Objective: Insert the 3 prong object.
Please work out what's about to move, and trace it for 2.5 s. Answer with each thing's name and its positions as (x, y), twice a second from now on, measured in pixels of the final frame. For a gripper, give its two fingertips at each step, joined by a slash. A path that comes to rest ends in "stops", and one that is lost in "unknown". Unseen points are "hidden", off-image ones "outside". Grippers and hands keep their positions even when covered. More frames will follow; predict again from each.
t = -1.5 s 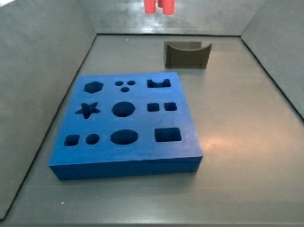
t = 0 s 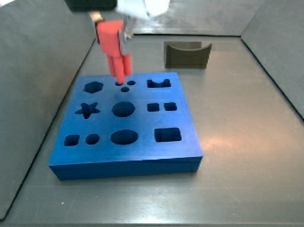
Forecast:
red three-prong peg: (114, 48) (116, 56) (119, 60) (122, 60) (115, 67) (125, 80)
robot gripper: (100, 45)/(125, 53) (102, 53)/(126, 62) (106, 57)/(129, 65) (108, 56)/(132, 65) (104, 67)/(125, 76) (115, 79)/(136, 88)

